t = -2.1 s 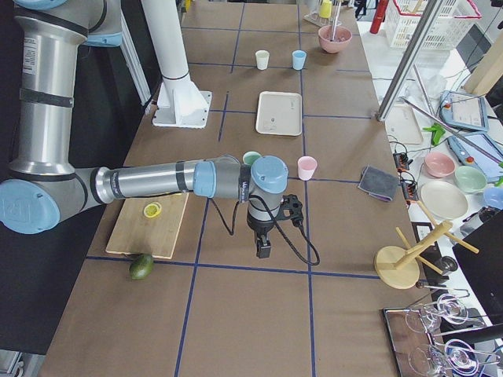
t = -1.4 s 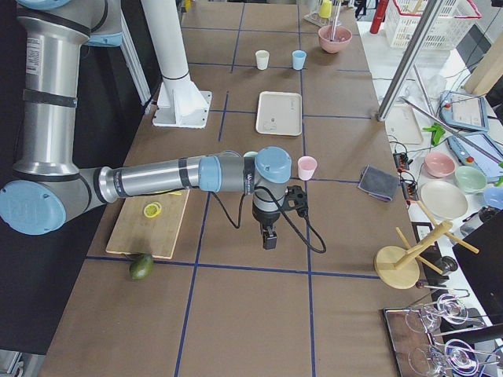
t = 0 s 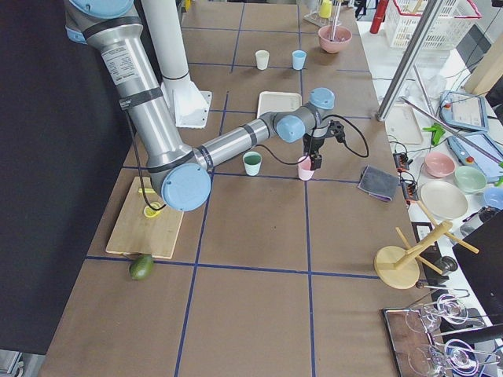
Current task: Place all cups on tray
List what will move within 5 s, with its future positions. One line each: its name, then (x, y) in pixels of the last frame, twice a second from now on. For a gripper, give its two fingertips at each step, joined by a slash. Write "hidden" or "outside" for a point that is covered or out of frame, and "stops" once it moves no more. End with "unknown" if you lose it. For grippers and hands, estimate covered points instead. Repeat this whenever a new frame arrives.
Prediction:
pink cup: (307, 168) (306, 165) (305, 162) (302, 154) (298, 138) (294, 122) (293, 117) (294, 120) stops
robot's left gripper: outside outside outside outside outside outside outside outside outside (289, 10)/(287, 16) (275, 29)/(275, 37)
robot's right gripper: (307, 153)/(313, 170) (306, 161)/(312, 177) (304, 167)/(307, 177) (310, 156)/(310, 157) (304, 129)/(304, 129) (292, 118)/(292, 119) (291, 122)/(291, 123) (293, 122)/(291, 128) (302, 116)/(300, 130) (313, 143)/(316, 161) (309, 174)/(315, 194)

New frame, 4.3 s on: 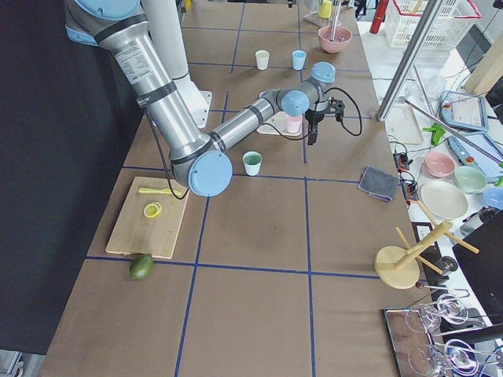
cream cup: (263, 60) (263, 60) (263, 60) (263, 60) (263, 60) (264, 62) (267, 67) (268, 80) (268, 90) stops
robot's left gripper: outside/(290, 7) (280, 21)/(280, 28) (269, 37)/(270, 45) (264, 44)/(266, 52) (263, 51)/(264, 56) (263, 56)/(264, 56) (266, 62)/(266, 62) (265, 79)/(265, 79) (266, 85)/(266, 85) (268, 77)/(271, 81) (271, 52)/(275, 60)
robot's right gripper: (309, 128)/(310, 144) (312, 165)/(318, 185) (307, 176)/(314, 196) (307, 177)/(313, 197) (307, 177)/(313, 197) (307, 177)/(313, 197) (307, 176)/(314, 196) (307, 176)/(314, 196) (308, 176)/(313, 196) (307, 169)/(312, 189) (282, 159)/(283, 178)

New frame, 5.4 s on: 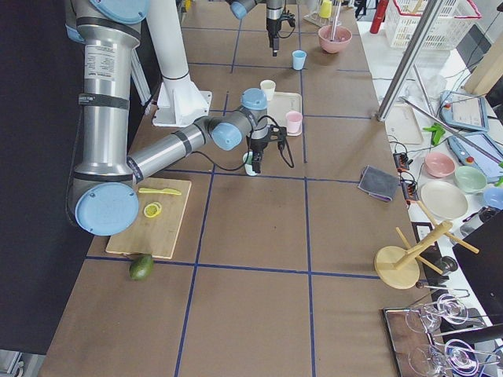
green cup: (252, 163) (252, 163) (253, 161) (255, 152) (257, 144) (261, 132) (267, 118) stops
robot's left gripper: (272, 47)/(275, 56) (272, 47)/(275, 55) (272, 47)/(275, 55) (272, 47)/(275, 55) (272, 47)/(275, 55) (272, 47)/(275, 56) (271, 48)/(274, 56) (271, 48)/(274, 56) (272, 48)/(274, 56) (279, 42)/(282, 50) (294, 34)/(296, 44)
robot's right gripper: (261, 154)/(259, 172) (248, 158)/(245, 175) (247, 162)/(245, 177) (249, 165)/(248, 172) (253, 153)/(253, 153) (260, 123)/(260, 123) (265, 116)/(265, 116) (262, 121)/(261, 122) (272, 112)/(267, 123) (294, 125)/(291, 141) (296, 161)/(299, 180)

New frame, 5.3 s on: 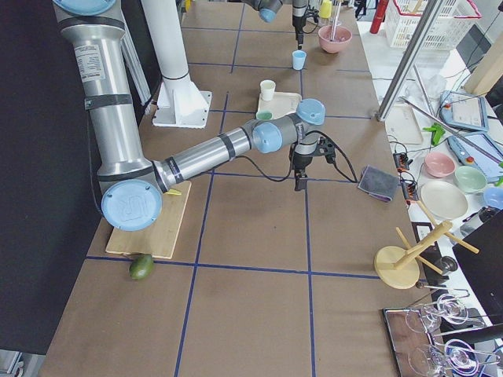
blue cup: (299, 60) (299, 60) (300, 60) (300, 62) (297, 76) (293, 91) stops
robot's left gripper: (298, 40)/(300, 48) (298, 47)/(299, 55) (296, 53)/(297, 58) (301, 54)/(301, 55) (297, 70)/(297, 70) (290, 86)/(291, 86) (289, 82)/(293, 87) (295, 50)/(299, 59) (299, 19)/(298, 27) outside/(289, 3) outside/(281, 2)
robot's right gripper: (294, 170)/(298, 189) (294, 171)/(297, 190) (294, 171)/(297, 190) (294, 170)/(297, 190) (293, 171)/(297, 191) (293, 171)/(297, 191) (293, 171)/(297, 191) (292, 178)/(296, 198) (278, 206)/(284, 229) (259, 224)/(265, 250) (259, 224)/(263, 250)

